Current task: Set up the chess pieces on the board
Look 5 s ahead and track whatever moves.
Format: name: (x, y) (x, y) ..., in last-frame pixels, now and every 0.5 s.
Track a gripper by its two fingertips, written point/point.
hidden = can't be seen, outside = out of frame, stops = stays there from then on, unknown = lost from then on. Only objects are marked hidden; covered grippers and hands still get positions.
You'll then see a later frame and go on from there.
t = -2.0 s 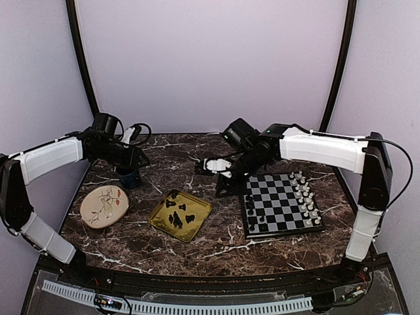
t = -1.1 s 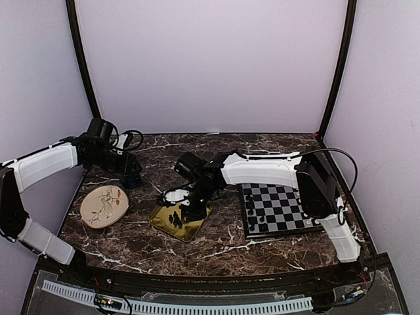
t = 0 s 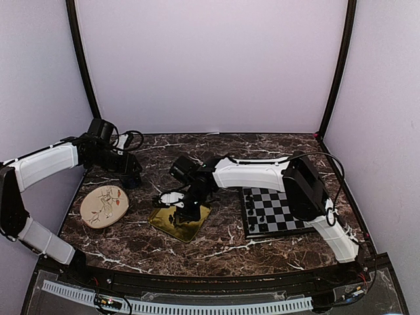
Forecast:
black pawn: (180, 224) (179, 222) (187, 212) (229, 198) (261, 200) (264, 205) (261, 209) stops
robot's left gripper: (132, 170)/(141, 170) (132, 171)/(141, 171) (132, 171)/(142, 171) (133, 172)/(142, 173) (133, 174)/(142, 174) (133, 174)/(142, 174) (133, 174)/(142, 174) (133, 174)/(143, 174) (134, 174)/(143, 174) (134, 174)/(143, 174) (142, 174)/(151, 175)
robot's right gripper: (179, 224)/(179, 221) (180, 223)/(180, 221) (183, 211)/(183, 209) (230, 192)/(230, 190) (264, 196)/(265, 195) (264, 206)/(264, 205) (261, 208)/(261, 207) (259, 209)/(260, 208) (259, 210)/(260, 207) (260, 211)/(261, 207) (265, 193)/(266, 189)

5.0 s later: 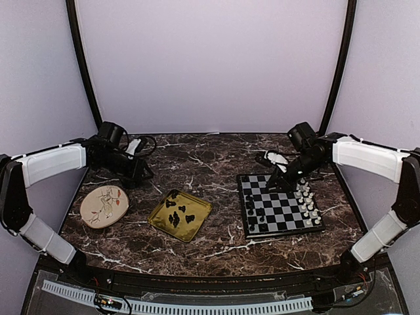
black pawn: (171, 219) (171, 219) (171, 219) (171, 219) (171, 219) (194, 204) (224, 187) (252, 193) (258, 199) stops
robot's left gripper: (145, 175)/(154, 176) (167, 204)/(173, 209) (164, 209)/(171, 214) (167, 211)/(173, 216) (168, 215)/(172, 218) (173, 206)/(175, 208) (224, 183)/(226, 184) (252, 188)/(254, 190) (265, 193)/(267, 195) (267, 193)/(270, 196) (241, 151)/(247, 156)
robot's right gripper: (266, 191)/(268, 186) (284, 178)/(287, 173) (284, 177)/(287, 173) (284, 178)/(287, 174) (284, 178)/(287, 174) (284, 178)/(287, 174) (287, 177)/(291, 172) (291, 173)/(295, 168) (291, 173)/(295, 169) (291, 173)/(295, 169) (273, 180)/(277, 174)

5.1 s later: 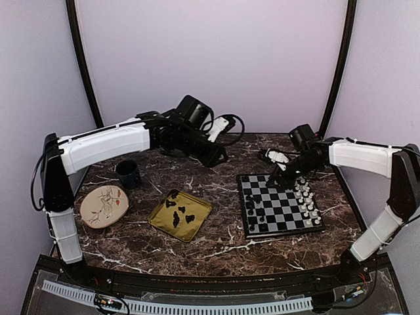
gold square tray: (180, 215) (180, 215) (180, 215) (180, 215) (180, 215) (180, 215) (180, 215) (180, 215) (182, 216) (191, 219) (202, 223)
black pawn: (175, 224) (175, 224) (175, 224) (175, 224) (175, 224) (175, 224) (175, 224) (175, 224) (177, 224) (187, 228) (201, 233)
black pawn: (177, 220) (177, 220) (177, 220) (177, 220) (177, 220) (177, 220) (177, 220) (177, 220) (179, 220) (189, 224) (202, 228)
robot's left gripper: (218, 153)/(225, 159) (170, 168)/(178, 173) (171, 168)/(179, 173) (171, 169)/(179, 173) (172, 168)/(180, 173) (174, 175)/(181, 179) (156, 203)/(163, 207) (160, 210)/(167, 213) (153, 204)/(165, 205) (168, 210)/(177, 211) (178, 219)/(187, 221)
robot's right gripper: (267, 186)/(270, 180) (256, 196)/(258, 190) (257, 200)/(259, 197) (258, 201)/(258, 200) (258, 203)/(259, 200) (264, 188)/(266, 182) (266, 176)/(268, 171) (239, 179)/(240, 174) (241, 184)/(242, 179) (241, 185)/(243, 180) (236, 191)/(237, 186)

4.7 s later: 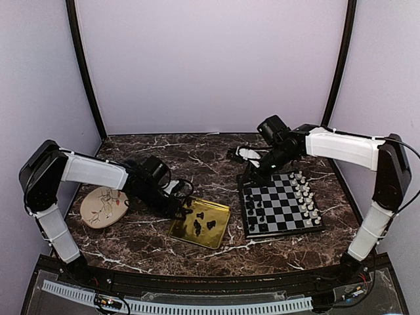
black pawn: (198, 232) (203, 234) (203, 234) (203, 234) (203, 234) (203, 234) (201, 233) (200, 234) (218, 205) (252, 182) (260, 193)
robot's left gripper: (176, 217)/(185, 219) (172, 203)/(182, 205) (136, 170)/(146, 170) (134, 168)/(144, 168) (135, 168)/(144, 168) (136, 168)/(145, 168) (136, 169)/(146, 168) (137, 170)/(147, 169) stops
robot's right gripper: (240, 187)/(242, 182) (223, 202)/(223, 197) (206, 221)/(206, 217) (205, 232)/(204, 228) (204, 233)/(204, 229) (204, 234)/(203, 229) (201, 232)/(201, 230) (198, 234)/(198, 233) (213, 206)/(213, 205) (256, 176)/(256, 175) (260, 191)/(260, 190)

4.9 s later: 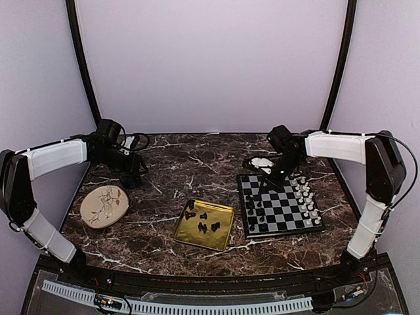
robot's right gripper: (261, 190)/(261, 189) (258, 196)/(258, 195) (258, 196)/(259, 194) (254, 184)/(256, 180) (229, 186)/(230, 181) (208, 222)/(208, 218) (207, 228)/(206, 224) (204, 229)/(204, 226) (202, 229)/(202, 226) (202, 230)/(202, 228) (204, 233)/(204, 232)

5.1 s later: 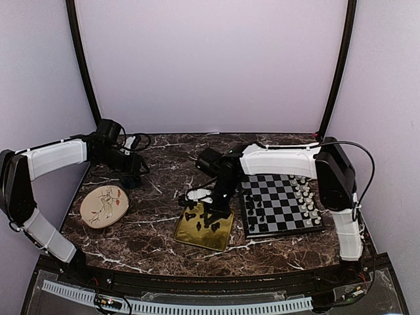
black pawn: (206, 225) (249, 176) (258, 180) (257, 184) (256, 189) stops
robot's left gripper: (140, 172)/(149, 171) (140, 173)/(149, 173) (140, 173)/(150, 173) (140, 174)/(150, 173) (141, 174)/(150, 174) (141, 174)/(150, 174) (144, 174)/(152, 173) (149, 174)/(157, 174) stops
robot's right gripper: (207, 223)/(207, 222) (250, 174)/(250, 173) (260, 182)/(261, 181) (258, 188)/(259, 187) (257, 189)/(258, 188) (255, 190)/(256, 187) (254, 175)/(256, 171) (209, 195)/(209, 190) (201, 222)/(200, 217) (199, 227)/(199, 223) (199, 226)/(198, 224)

